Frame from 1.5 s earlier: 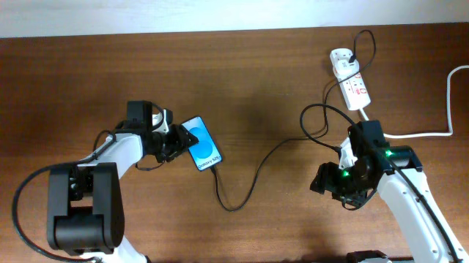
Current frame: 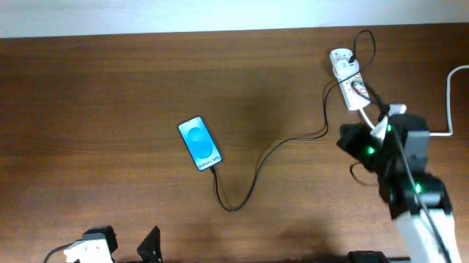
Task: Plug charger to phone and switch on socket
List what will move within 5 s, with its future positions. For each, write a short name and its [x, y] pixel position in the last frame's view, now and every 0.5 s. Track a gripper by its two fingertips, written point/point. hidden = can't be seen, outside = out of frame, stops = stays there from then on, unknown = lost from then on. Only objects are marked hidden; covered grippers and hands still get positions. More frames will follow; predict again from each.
white power strip: [350, 79] [350, 79] [350, 79] [350, 79] [349, 79] [348, 79] [346, 80] [338, 84] stops
black charging cable: [295, 139] [295, 139] [295, 139] [295, 139] [296, 141] [298, 143] [299, 144] [298, 146] stops
robot's left gripper: [116, 232]/[157, 228] [116, 233]/[157, 228] [116, 233]/[157, 228] [120, 247]/[160, 241] outside/[164, 260] stops
robot's right gripper: [342, 128]/[342, 128] [365, 78]/[365, 78] [370, 76]/[370, 76] [362, 76]/[362, 76] [359, 72]/[359, 72] [356, 72]/[356, 72] [353, 73]/[353, 73] [343, 77]/[344, 77] [413, 69]/[413, 69] [407, 38]/[407, 39] [390, 67]/[397, 66]

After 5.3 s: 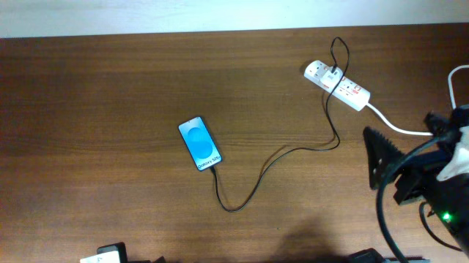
robot's left gripper: outside/[164, 260] outside/[164, 260] outside/[164, 260] outside/[164, 260] outside/[164, 260] outside/[164, 260] outside/[164, 260] [120, 234]/[160, 230] [133, 163]/[171, 167] [123, 166]/[162, 165] [124, 166]/[163, 166]
robot's right gripper: [366, 129]/[423, 115] [363, 137]/[419, 124] [430, 195]/outside [398, 191]/[453, 203] [362, 151]/[406, 154] [348, 149]/[389, 151] [341, 156]/[379, 158] stops

